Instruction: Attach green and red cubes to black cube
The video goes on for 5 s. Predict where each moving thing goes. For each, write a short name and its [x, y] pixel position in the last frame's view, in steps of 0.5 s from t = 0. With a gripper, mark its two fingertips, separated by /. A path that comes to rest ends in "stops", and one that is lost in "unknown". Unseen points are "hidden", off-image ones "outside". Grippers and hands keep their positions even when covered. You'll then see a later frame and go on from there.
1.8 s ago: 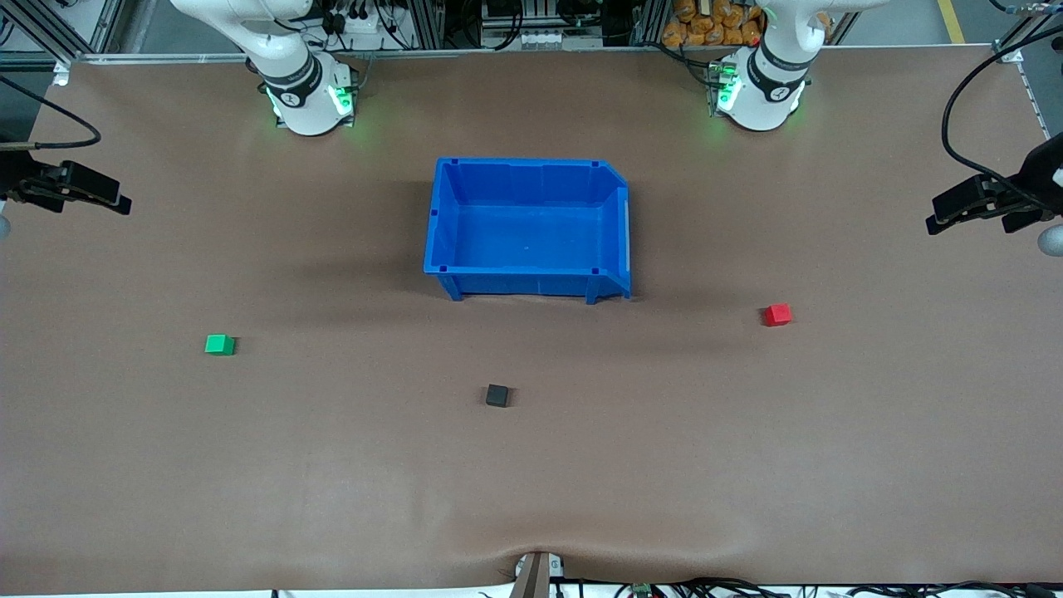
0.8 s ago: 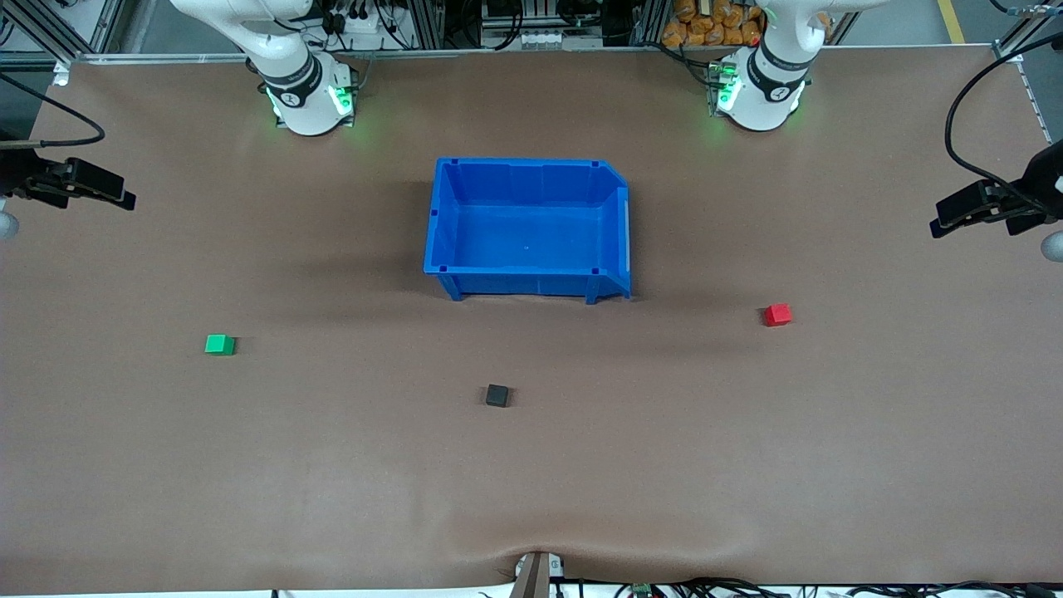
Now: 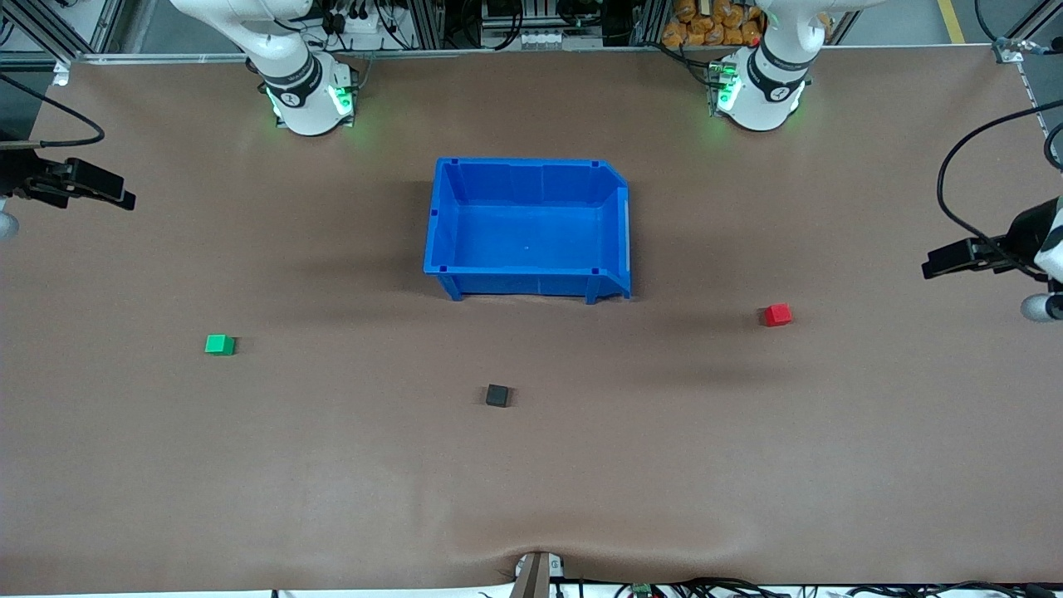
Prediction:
robot's left gripper: [930, 274]/[995, 269] [913, 295]/[973, 289] [859, 337]/[913, 333] [831, 366]/[880, 364] [795, 377]/[842, 375] [779, 366]/[823, 364] [760, 343]/[798, 343] [771, 333]/[802, 333] [769, 326]/[795, 326] [772, 320]/[789, 320] [769, 336]/[787, 334]
robot's right gripper: [71, 202]/[132, 203] [71, 202]/[133, 204] [74, 203]/[135, 204] [75, 203]/[136, 204] [94, 220]/[153, 221] [169, 269]/[218, 272] [196, 299]/[239, 302] [202, 327]/[244, 326] [192, 342]/[235, 339] [193, 348]/[234, 344] [209, 347]/[227, 346]

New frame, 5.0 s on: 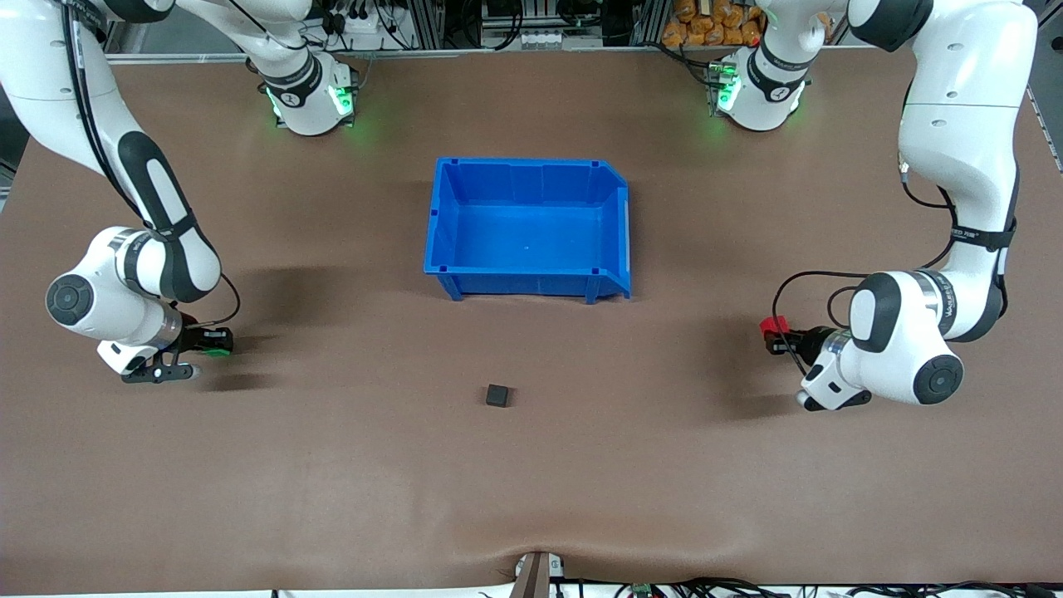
green cube: [218, 346] [214, 349] [198, 355] [234, 373] [280, 389] [344, 396] [380, 397] hidden hidden [437, 395] [449, 393]
red cube: [774, 327] [750, 342] [703, 349] [645, 365] [591, 381] [556, 389] [543, 391] [531, 394] [525, 393] stops
robot's left gripper: [769, 336]/[787, 334] [749, 352]/[766, 345] [702, 358]/[715, 344] [654, 377]/[661, 359] [588, 390]/[591, 371] [564, 399]/[565, 380] [549, 399]/[549, 381] [536, 401]/[535, 382] [532, 401]/[532, 383] stops
robot's right gripper: [209, 347]/[227, 346] [207, 350]/[225, 348] [189, 361]/[206, 350] [230, 392]/[242, 374] [270, 398]/[278, 379] [345, 411]/[349, 391] [384, 407]/[390, 388] [426, 400]/[434, 382] [429, 406]/[438, 388] stops

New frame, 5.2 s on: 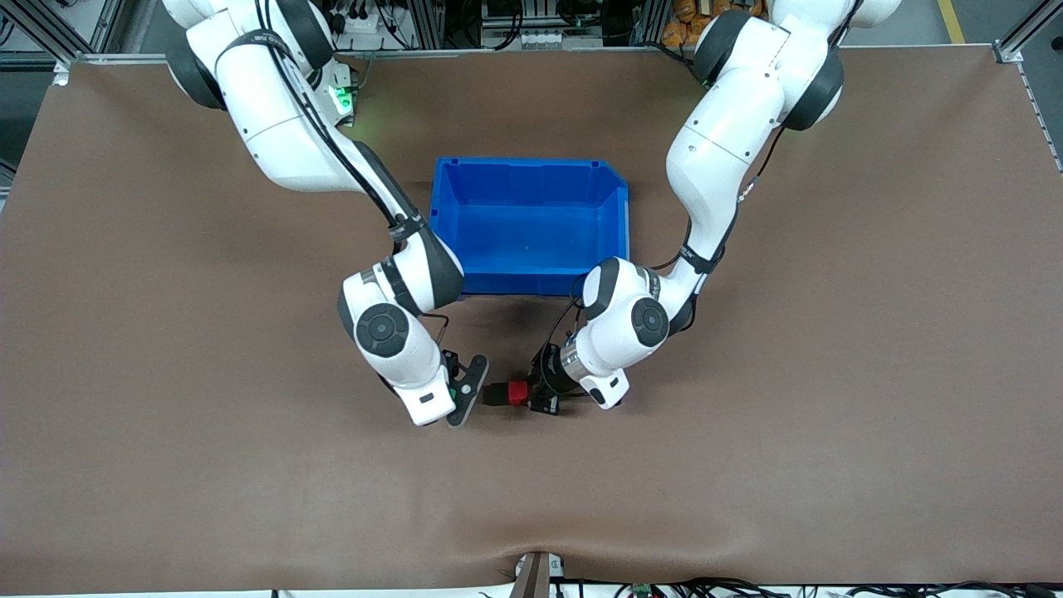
green cube: [457, 392] hidden hidden hidden hidden hidden [478, 389] stops
robot's left gripper: [525, 400]/[526, 381] [526, 408]/[532, 370] [544, 412]/[551, 370] [564, 414]/[572, 370] [627, 426]/[638, 378] [724, 449]/[737, 398] [830, 450]/[861, 406] [930, 388]/[990, 365] [929, 260]/[1011, 255] [911, 213]/[988, 211] [917, 209]/[993, 209]
robot's right gripper: [442, 409]/[450, 392] [457, 412]/[463, 395] [471, 405]/[476, 387] [473, 403]/[479, 385] [477, 404]/[488, 371] [465, 412]/[480, 372] [413, 417]/[435, 374] [338, 410]/[371, 367] [245, 365]/[292, 328] [134, 298]/[193, 274] [108, 250]/[173, 242]

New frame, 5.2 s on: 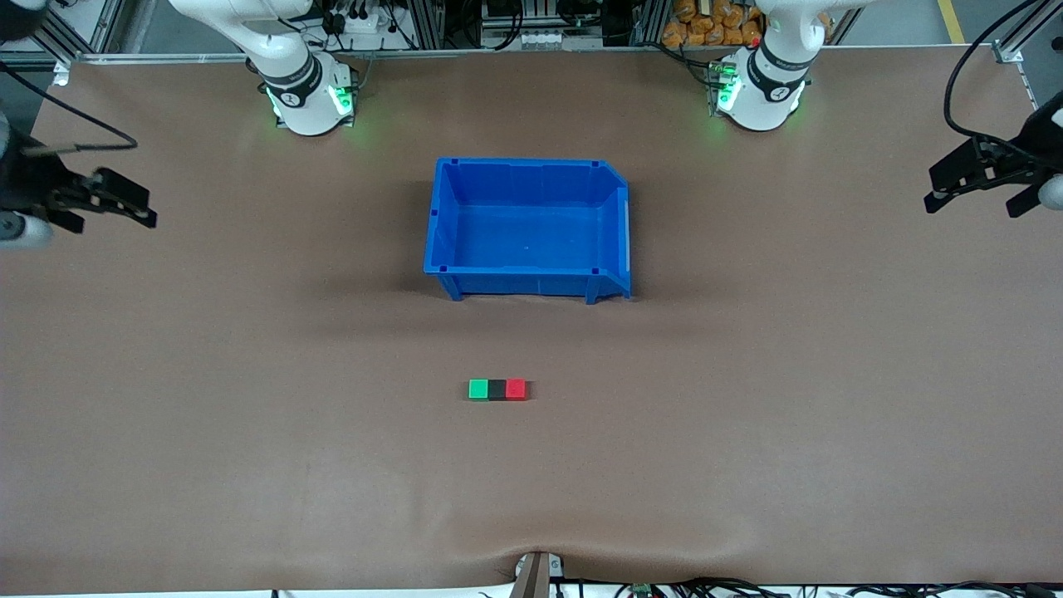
robot's right gripper: [89, 230]/[156, 224] [60, 179]/[128, 180] [59, 180]/[127, 182] [55, 195]/[123, 197] [61, 200]/[128, 203] [66, 201]/[132, 204] [71, 201]/[137, 204] [79, 206]/[144, 208] [83, 205]/[147, 207] [95, 209]/[158, 212] [93, 210]/[155, 213]

